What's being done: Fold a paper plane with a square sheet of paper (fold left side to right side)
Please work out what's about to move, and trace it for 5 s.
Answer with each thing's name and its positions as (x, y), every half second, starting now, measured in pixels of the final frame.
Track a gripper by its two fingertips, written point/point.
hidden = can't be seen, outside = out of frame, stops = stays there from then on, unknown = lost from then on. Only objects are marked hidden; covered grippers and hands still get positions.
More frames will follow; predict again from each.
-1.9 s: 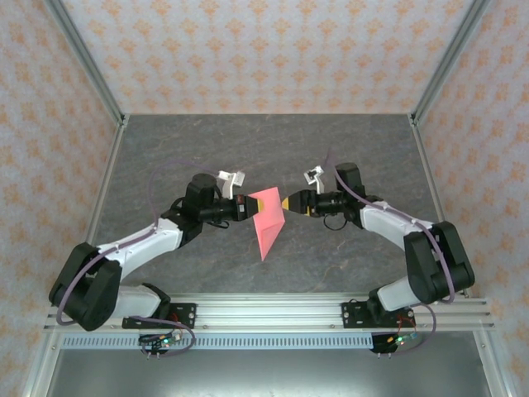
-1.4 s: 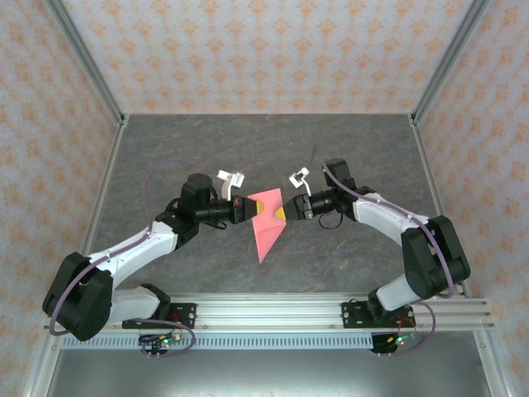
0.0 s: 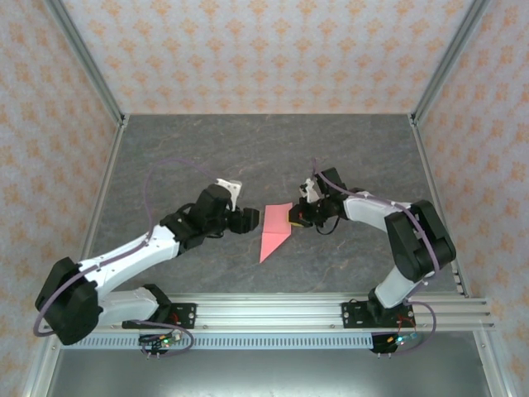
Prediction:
pink paper sheet: (276, 229) (277, 227) (278, 225) (281, 224) (284, 222) (288, 222) (293, 222) (295, 220) (292, 218) stops
robot's left gripper: (239, 210)/(257, 214) (263, 239)/(279, 250) (265, 235)/(278, 244) (268, 237)/(275, 242) (271, 240)/(271, 240) (286, 238)/(286, 238) (296, 236)/(297, 236) (294, 236)/(295, 236) (294, 230)/(295, 230) stops
robot's right gripper: (288, 221)/(288, 221) (287, 216)/(287, 216) (287, 218)/(287, 218) (287, 218)/(287, 218) (290, 211)/(298, 215) (315, 204)/(333, 212) (314, 222)/(330, 230) (305, 216)/(315, 223) (298, 217)/(305, 224) (293, 211)/(300, 217) (291, 213)/(298, 219)

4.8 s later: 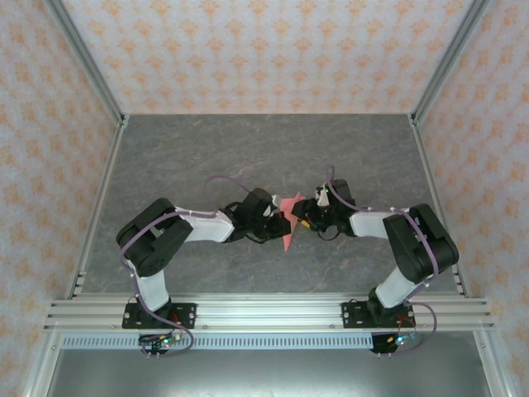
robot's left gripper: (291, 231)/(292, 231) (291, 231)/(292, 231) (287, 226)/(291, 224) (274, 220)/(280, 217) (279, 219)/(284, 216) (283, 216)/(288, 214) (285, 217)/(286, 216) (284, 215)/(284, 215) (284, 215)/(284, 215) (284, 215)/(284, 215) (282, 212)/(282, 212)
robot's right gripper: (291, 213)/(298, 219) (291, 213)/(298, 219) (291, 213)/(298, 220) (291, 213)/(298, 220) (290, 214)/(298, 220) (290, 214)/(298, 220) (290, 214)/(298, 220) (291, 200)/(302, 209) (287, 198)/(300, 209) (282, 196)/(295, 207) (281, 197)/(295, 208)

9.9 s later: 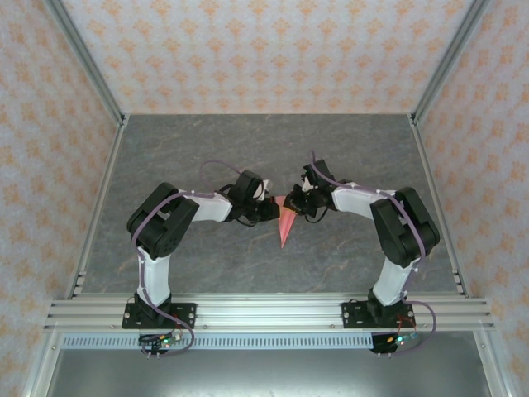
robot's left gripper: (280, 215)/(280, 215) (280, 215)/(280, 215) (281, 214)/(281, 214) (274, 214)/(279, 213) (284, 225)/(287, 225) (287, 231)/(291, 230) (286, 233)/(289, 233) stops
robot's right gripper: (285, 207)/(286, 208) (287, 210)/(289, 211) (290, 211)/(291, 212) (291, 212)/(292, 213) (291, 212)/(292, 213) (291, 212)/(292, 213) (291, 212)/(292, 213) (291, 212)/(292, 213) (294, 207)/(294, 208) (290, 219)/(290, 219) (286, 221)/(286, 221)

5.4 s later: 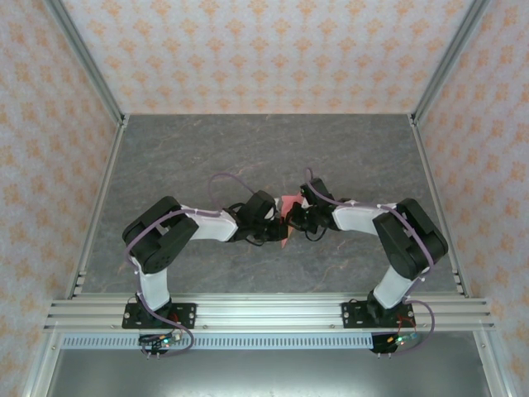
robot's right gripper: (287, 222)/(287, 222) (289, 221)/(289, 221) (297, 215)/(297, 215) (303, 206)/(303, 206) (288, 211)/(288, 211) (293, 211)/(293, 211) (297, 209)/(297, 209) (300, 207)/(300, 207) (307, 201)/(308, 201) (309, 196)/(310, 196) (321, 186)/(322, 186)

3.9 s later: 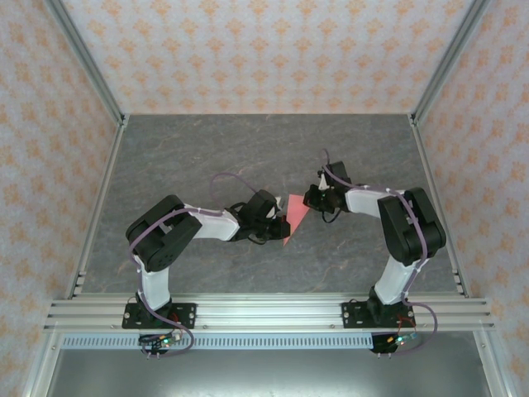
robot's left gripper: (289, 233)/(289, 233) (289, 233)/(289, 233) (289, 233)/(289, 233) (289, 233)/(289, 233) (285, 233)/(287, 233) (289, 239)/(290, 239) (288, 238)/(289, 238) (287, 239)/(288, 238) (285, 240)/(286, 240) (277, 245)/(278, 245) (288, 232)/(289, 232)
robot's right gripper: (306, 201)/(307, 202) (307, 198)/(308, 199) (321, 186)/(323, 187) (295, 203)/(296, 204) (294, 208)/(295, 209) stops

